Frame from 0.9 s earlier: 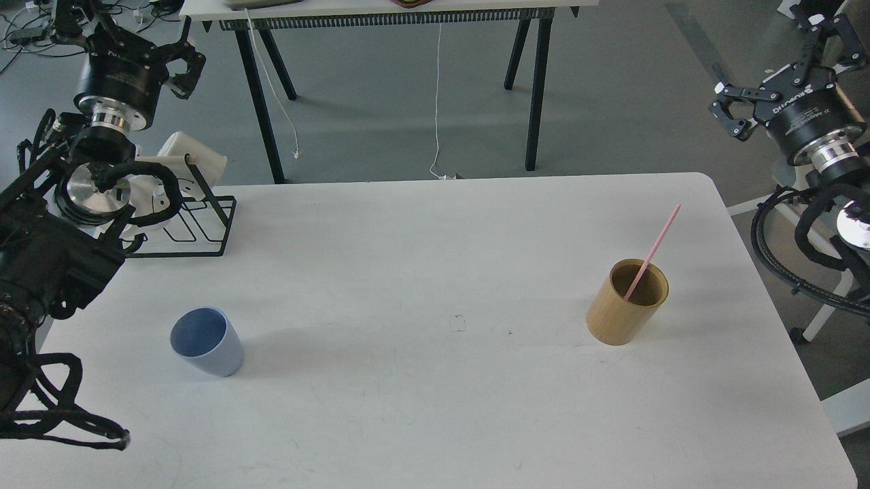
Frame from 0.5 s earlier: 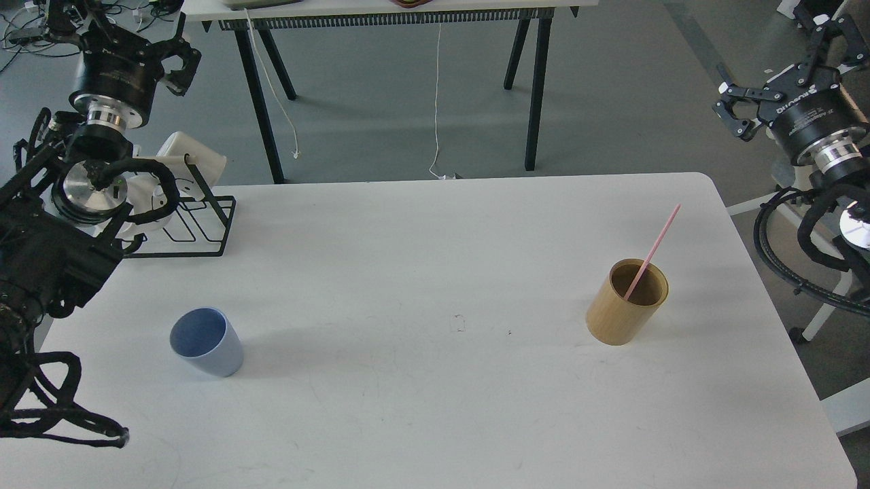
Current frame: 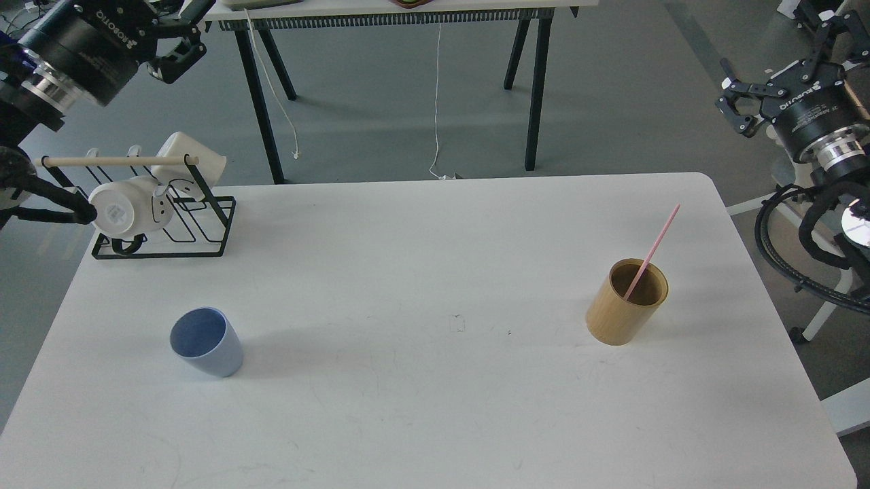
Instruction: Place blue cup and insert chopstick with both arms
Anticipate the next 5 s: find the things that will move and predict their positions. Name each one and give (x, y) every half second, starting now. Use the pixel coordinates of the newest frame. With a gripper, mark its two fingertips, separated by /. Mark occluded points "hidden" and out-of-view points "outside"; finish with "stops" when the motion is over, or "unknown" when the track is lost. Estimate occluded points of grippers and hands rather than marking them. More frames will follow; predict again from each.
blue cup: (207, 342) (207, 342) (207, 342) (207, 342) (214, 343) (277, 313) (381, 308) (443, 319) (453, 326) stops
robot's left gripper: outside/(214, 14) (193, 123)/(166, 140) (175, 315)/(137, 301) (191, 315)/(173, 305) (185, 321)/(184, 321) (224, 292)/(224, 292) (373, 280)/(373, 280) (443, 289)/(442, 288) (454, 304)/(448, 289) (493, 241)/(458, 205) outside/(410, 30)
robot's right gripper: (806, 3)/(731, 55) outside/(735, 50) outside/(737, 49) outside/(738, 45) outside/(743, 47) outside/(756, 34) outside outside outside outside outside/(818, 18)

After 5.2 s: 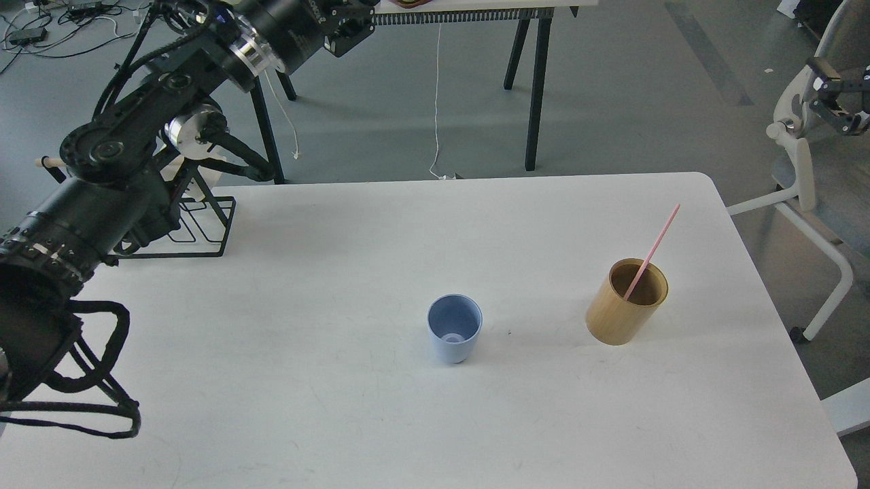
pink chopstick: (646, 265) (646, 265) (646, 265) (647, 262) (648, 259) (614, 241) (538, 259) (461, 276) (454, 288) stops
robot's left gripper: outside outside outside outside outside outside outside outside outside outside outside/(227, 1)
robot's right gripper: outside/(818, 51) (845, 51)/(826, 114) (723, 194)/(756, 211) (638, 246)/(652, 245) (638, 243)/(640, 243) (642, 118)/(644, 117) (458, 211)/(461, 210) (448, 245)/(459, 242) (442, 226)/(481, 217) outside/(562, 47) outside/(686, 21)

